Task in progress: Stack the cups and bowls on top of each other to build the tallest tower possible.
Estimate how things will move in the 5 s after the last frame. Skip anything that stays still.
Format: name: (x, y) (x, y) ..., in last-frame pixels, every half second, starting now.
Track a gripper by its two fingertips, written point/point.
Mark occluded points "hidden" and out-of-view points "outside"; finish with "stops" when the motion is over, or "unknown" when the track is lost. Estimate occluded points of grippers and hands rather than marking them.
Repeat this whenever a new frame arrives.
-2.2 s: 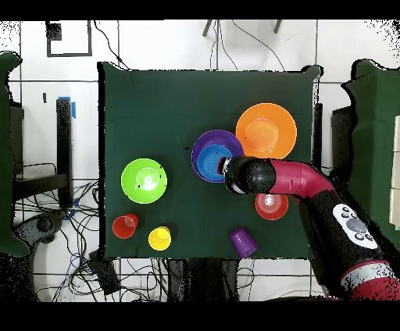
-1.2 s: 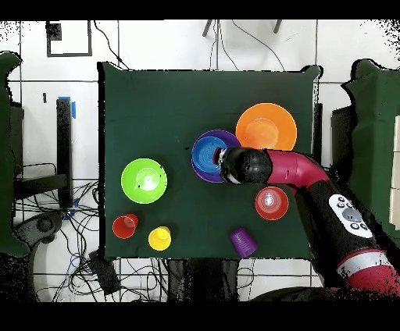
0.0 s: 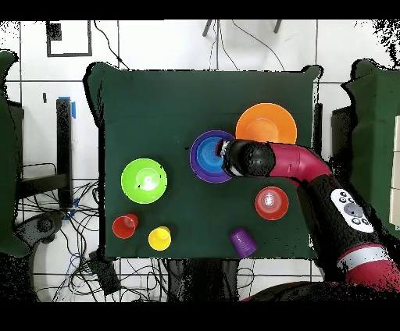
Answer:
gripper: (222, 146)/(233, 149) (222, 142)/(234, 145) (231, 135)/(243, 138) (234, 134)/(247, 137) (224, 132)/(237, 135) (197, 132)/(211, 134) (175, 144)/(189, 145) (172, 147)/(187, 147) (177, 148)/(191, 149) (175, 156)/(188, 157) (167, 166)/(180, 167)

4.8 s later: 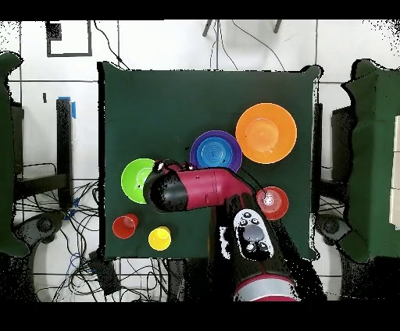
gripper: (171, 162)/(184, 163) (167, 167)/(179, 168) (172, 166)/(185, 168) (171, 169)/(183, 171) (163, 172)/(175, 174) (162, 172)/(174, 174) (163, 172)/(174, 175) (155, 175)/(167, 178) (155, 177)/(166, 180) (158, 181)/(169, 183) (160, 184)/(170, 187)

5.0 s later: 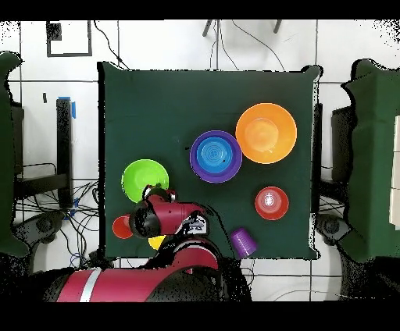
green bowl: (145, 182) (144, 179) (144, 177) (142, 172) (145, 168) (157, 162) (180, 156) (183, 159) (180, 159) (184, 149) (190, 137)
gripper: (160, 184)/(170, 187) (163, 180)/(165, 180) (163, 178)/(164, 178) (162, 173)/(162, 173) (167, 171)/(167, 171) (183, 168)/(183, 168) (206, 165)/(206, 165) (207, 168)/(207, 168) (205, 167)/(205, 167) (210, 156)/(210, 156) (216, 143)/(216, 143)

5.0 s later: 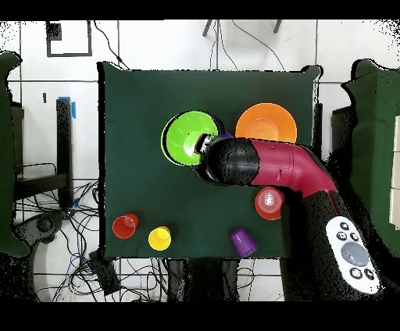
green bowl: (190, 138) (192, 132) (198, 128) (201, 127) (201, 129) (201, 134) (210, 135) (222, 142) (229, 154) (221, 164) (217, 169)
gripper: (215, 145)/(215, 145) (218, 139)/(218, 139) (222, 135)/(222, 135) (225, 134)/(225, 134) (225, 136)/(225, 136) (225, 140)/(225, 140) (234, 141)/(234, 141) (249, 146)/(249, 146) (250, 162)/(250, 162) (242, 172)/(242, 172) (238, 174)/(238, 174)

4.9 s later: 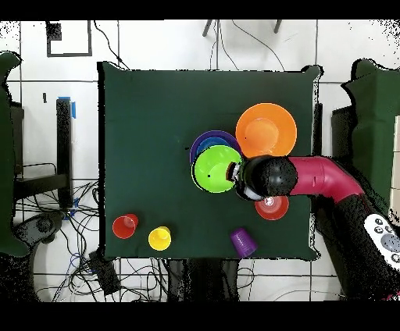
green bowl: (217, 169) (216, 169) (214, 167) (212, 164) (210, 164) (208, 164) (206, 165) (206, 160) (208, 156) stops
gripper: (239, 174)/(239, 174) (237, 174)/(237, 174) (235, 173)/(235, 173) (233, 169)/(233, 169) (233, 168)/(233, 168) (230, 170)/(230, 170) (227, 170)/(227, 170) (228, 165)/(228, 165) (231, 160)/(231, 160) stops

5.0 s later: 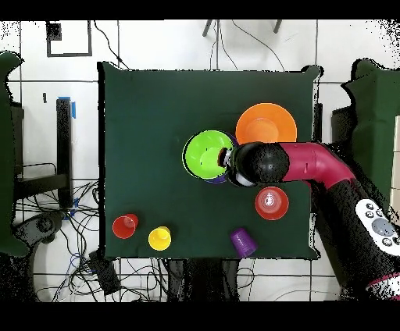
gripper: (231, 158)/(231, 158) (228, 160)/(228, 160) (227, 158)/(227, 158) (229, 154)/(229, 154) (228, 152)/(228, 152) (222, 148)/(233, 152) (224, 148)/(235, 151) (224, 146)/(236, 150) (225, 142)/(237, 146) (231, 141)/(244, 145) (236, 146)/(249, 150)

